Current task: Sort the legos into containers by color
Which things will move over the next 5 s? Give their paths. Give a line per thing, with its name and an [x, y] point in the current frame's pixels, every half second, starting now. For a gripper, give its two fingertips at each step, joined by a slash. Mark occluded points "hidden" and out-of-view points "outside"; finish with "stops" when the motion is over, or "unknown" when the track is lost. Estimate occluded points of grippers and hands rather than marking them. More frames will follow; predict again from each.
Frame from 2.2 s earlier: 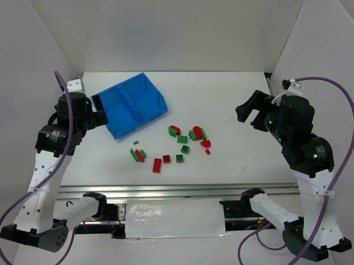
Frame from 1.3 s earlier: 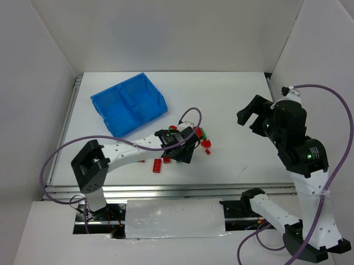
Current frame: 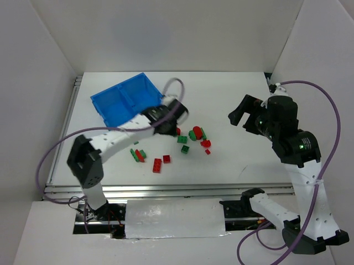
green square brick: [185, 149] [185, 149] [185, 149] [185, 149] hidden hidden hidden [117, 120] stops
robot's left gripper: [163, 130]/[170, 130] [110, 99]/[117, 96] [113, 101]/[131, 95] [176, 135]/[193, 140] [179, 147]/[193, 152] [178, 148]/[185, 151] [108, 106]/[115, 103] [100, 106]/[117, 99] [96, 109]/[114, 101] [101, 125]/[120, 120] [102, 124]/[121, 120]
robot's right gripper: [230, 115]/[250, 122] [220, 116]/[239, 122] [220, 116]/[239, 122] [223, 117]/[242, 123] [223, 119]/[242, 125] [223, 120]/[242, 125] [215, 123]/[232, 128] [198, 127]/[214, 131] [173, 137]/[187, 135] [175, 141]/[187, 134] [176, 142]/[186, 135]

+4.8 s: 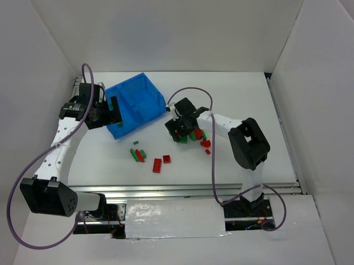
green rectangular brick: [183, 140] [183, 140] [178, 141] [170, 137] [163, 131] [162, 130] [150, 123] [114, 108] [117, 111] stops
robot's left gripper: [102, 125]/[121, 120] [102, 125]/[121, 121] [103, 126]/[122, 121] [120, 125]/[136, 121] [156, 128]/[168, 123] [165, 126]/[168, 125] [156, 121]/[160, 119] [109, 107]/[115, 104] [99, 107]/[115, 98] [98, 124]/[117, 116] [101, 134]/[120, 128]
robot's right gripper: [175, 140]/[185, 132] [179, 143]/[186, 137] [178, 145]/[183, 140] [171, 142]/[176, 139] [163, 135]/[168, 132] [163, 132]/[168, 129] [161, 130]/[175, 122] [170, 130]/[185, 122] [164, 147]/[181, 144] [164, 156]/[175, 154] [167, 158]/[172, 157]

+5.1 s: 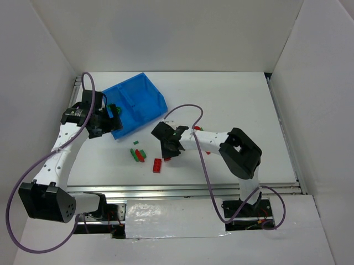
red square brick: [167, 158] [166, 158] hidden [142, 108] [150, 107] [150, 107] [150, 107] [150, 107] [157, 109] stops
long red rectangular brick: [157, 166] [157, 166] [157, 166] [157, 166] [157, 166] [158, 164] [160, 143] [147, 96] [140, 102] [138, 97] [138, 97]
robot's left gripper: [101, 134]/[120, 128] [102, 134]/[121, 128] [107, 143]/[125, 139] [112, 149]/[130, 147] [140, 156]/[158, 157] [151, 164]/[164, 165] [167, 127]/[174, 127] [142, 89]/[148, 87] [130, 88]/[146, 83] [125, 101]/[145, 97] [131, 123]/[150, 122]
robot's right gripper: [166, 157]/[170, 156] [163, 152]/[168, 151] [150, 98]/[154, 98] [140, 93]/[153, 93] [176, 88]/[194, 91] [198, 108]/[216, 111] [204, 101]/[222, 104] [203, 114]/[219, 114] [199, 127]/[216, 127] [201, 149]/[216, 150] [200, 152]/[212, 152]

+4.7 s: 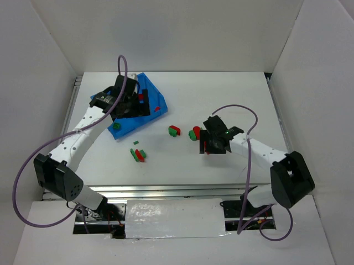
tiny red brick: [208, 152] [208, 152] hidden hidden hidden hidden [157, 105] stops
green rounded brick: [173, 132] [173, 132] [173, 132] [173, 132] [173, 132] [173, 132] [173, 132] [173, 132] hidden [161, 116] [161, 120]
red rounded brick: [175, 130] [175, 130] [175, 130] [175, 130] [175, 130] [175, 130] [175, 130] [175, 130] hidden [166, 115] [165, 117]
robot's left gripper: [129, 115]/[148, 112] [131, 122]/[150, 122] [131, 125]/[150, 125] [116, 124]/[136, 120] [106, 127]/[126, 121] [104, 140]/[124, 135] [103, 142]/[123, 137] [111, 140]/[130, 135] [113, 139]/[132, 135] [139, 129]/[154, 123] [155, 124]/[164, 117]
robot's right gripper: [202, 152]/[215, 152] [200, 152]/[211, 152] [203, 153]/[207, 153] [185, 148]/[188, 148] [145, 110]/[148, 110] [142, 96]/[152, 98] [149, 110]/[163, 108] [168, 133]/[180, 124] [172, 137]/[178, 132] [163, 126]/[171, 122] [160, 127]/[167, 123]

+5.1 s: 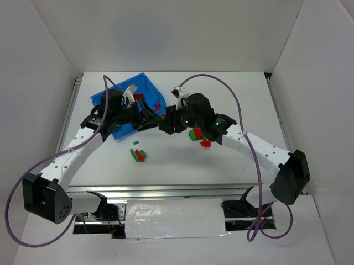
green rounded brick: [160, 120] [162, 121] [165, 123] [166, 125] [164, 124] [145, 117] [117, 116] hidden [128, 120] [123, 126] [120, 129]
red rounded brick: [165, 118] [166, 120] [170, 123] [172, 126] [171, 124] [156, 101] [142, 95] [147, 100] stops
robot's left gripper: [157, 125]/[163, 120] [159, 123]/[163, 121] [165, 124]/[167, 126] [166, 124]/[167, 126] [165, 123]/[166, 124] [145, 117]/[149, 118] [110, 116]/[117, 113] [106, 115]/[114, 112] [104, 106]/[120, 98] [89, 111]/[107, 100] [90, 134]/[108, 125]
robot's right gripper: [159, 127]/[167, 124] [158, 128]/[170, 124] [176, 123]/[175, 121] [173, 125]/[172, 124] [171, 122]/[171, 122] [163, 102]/[164, 102] [141, 94]/[144, 94] [140, 90]/[154, 89] [158, 103]/[172, 100] [136, 162]/[151, 154] [130, 159]/[145, 150]

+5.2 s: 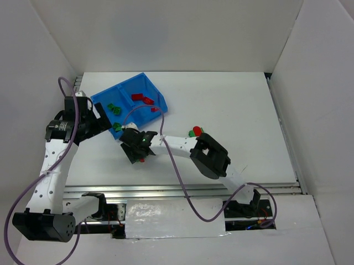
long thin green brick: hidden hidden [144, 141] hidden hidden [163, 129] [164, 129] [163, 130] [158, 128] [148, 123] [125, 115]
long curved red brick: [139, 156] hidden hidden hidden hidden [167, 128] [170, 131] [169, 132] [164, 129] [152, 121] [128, 112]
small green brick: hidden hidden hidden hidden hidden [172, 127] [174, 129] [173, 131] [172, 122] [164, 109] [138, 99]
robot's left gripper: [90, 134]/[109, 125] [117, 140]/[132, 131] [146, 138]/[156, 131] [152, 138]/[157, 134] [156, 135]/[160, 132] [162, 125]/[165, 124] [164, 125]/[165, 126] [164, 127]/[165, 128] [163, 126]/[164, 128] [143, 116]/[147, 116] [112, 107]/[119, 105]
robot's right gripper: [134, 159]/[147, 151] [149, 158]/[159, 151] [147, 148]/[157, 142] [151, 141]/[162, 136] [148, 141]/[164, 133] [169, 134]/[176, 127] [175, 131]/[175, 126] [172, 131]/[172, 129] [174, 126]/[175, 125] [164, 101]/[167, 101] [124, 105]/[129, 104]

